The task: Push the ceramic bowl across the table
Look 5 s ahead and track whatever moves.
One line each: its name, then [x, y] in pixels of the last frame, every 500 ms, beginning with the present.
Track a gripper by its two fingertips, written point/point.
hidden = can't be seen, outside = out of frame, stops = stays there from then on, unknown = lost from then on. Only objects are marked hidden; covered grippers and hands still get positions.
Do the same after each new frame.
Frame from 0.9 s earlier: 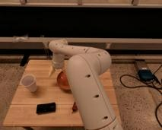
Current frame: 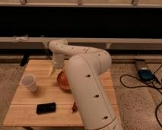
red-brown ceramic bowl: [67, 80] [67, 80] [67, 80] [67, 80] [67, 80] [67, 80] hidden hidden hidden [52, 73] [55, 79]
robot's right gripper: [50, 78]/[65, 75] [50, 78]/[65, 75] [50, 78]/[65, 75] [50, 78]/[65, 75] [49, 81]/[64, 77] [51, 83]/[63, 79] [56, 83]/[59, 82] [58, 79]/[59, 78] [52, 74]/[53, 74] [41, 76]/[42, 76] [43, 82]/[44, 81]

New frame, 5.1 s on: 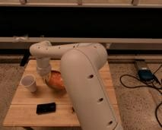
red-brown ceramic bowl: [56, 80] [66, 82] hidden hidden hidden [52, 78] [60, 83] [67, 84] [66, 82] [64, 79] [64, 79]
robot's right gripper: [45, 83]/[46, 83] [55, 87]/[56, 86] [59, 80]/[60, 80] [53, 76]/[54, 75] [45, 78]/[46, 78] [41, 83]/[42, 83] [50, 89]/[51, 88] [58, 88]/[59, 88] [54, 85]/[61, 81] [47, 87]/[62, 80] [47, 87]/[62, 80]

